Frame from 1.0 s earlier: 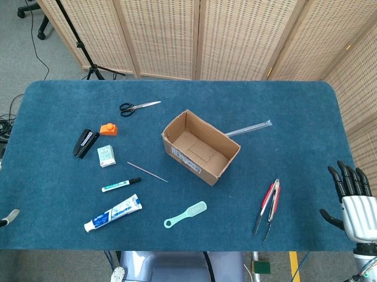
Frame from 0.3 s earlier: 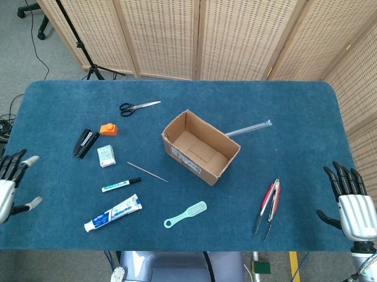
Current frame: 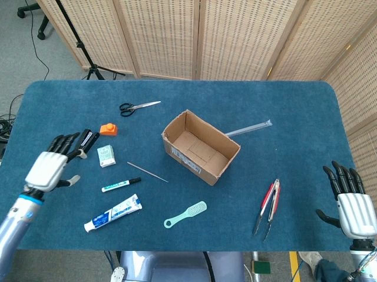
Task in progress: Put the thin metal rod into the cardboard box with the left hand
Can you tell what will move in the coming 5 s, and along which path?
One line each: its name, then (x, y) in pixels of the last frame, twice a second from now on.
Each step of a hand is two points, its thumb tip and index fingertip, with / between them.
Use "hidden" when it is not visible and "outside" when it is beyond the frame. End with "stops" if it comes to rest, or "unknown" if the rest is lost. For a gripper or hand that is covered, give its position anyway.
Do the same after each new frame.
thin metal rod: (148, 172) (148, 172) (148, 172) (148, 172) (148, 172) (147, 173) (144, 171) (134, 157) (153, 145) (195, 149) (205, 159)
left robot hand: (78, 177)/(85, 156) (112, 170)/(118, 158) (127, 172)/(133, 162) (133, 171)/(138, 163) (141, 171)/(145, 164) (141, 170)/(143, 167) (137, 168)/(139, 166) (127, 154)/(129, 150) (143, 140)/(146, 137) (185, 142)/(190, 132) (189, 150)/(202, 107)
right robot hand: (317, 211)/(325, 167) (315, 210)/(322, 167) (315, 210)/(320, 167) (314, 210)/(320, 167) (314, 210)/(320, 166) (314, 211)/(319, 167) (313, 211)/(318, 167) (312, 212)/(317, 168) (314, 211)/(319, 167) (318, 207)/(325, 163) (319, 206)/(327, 163)

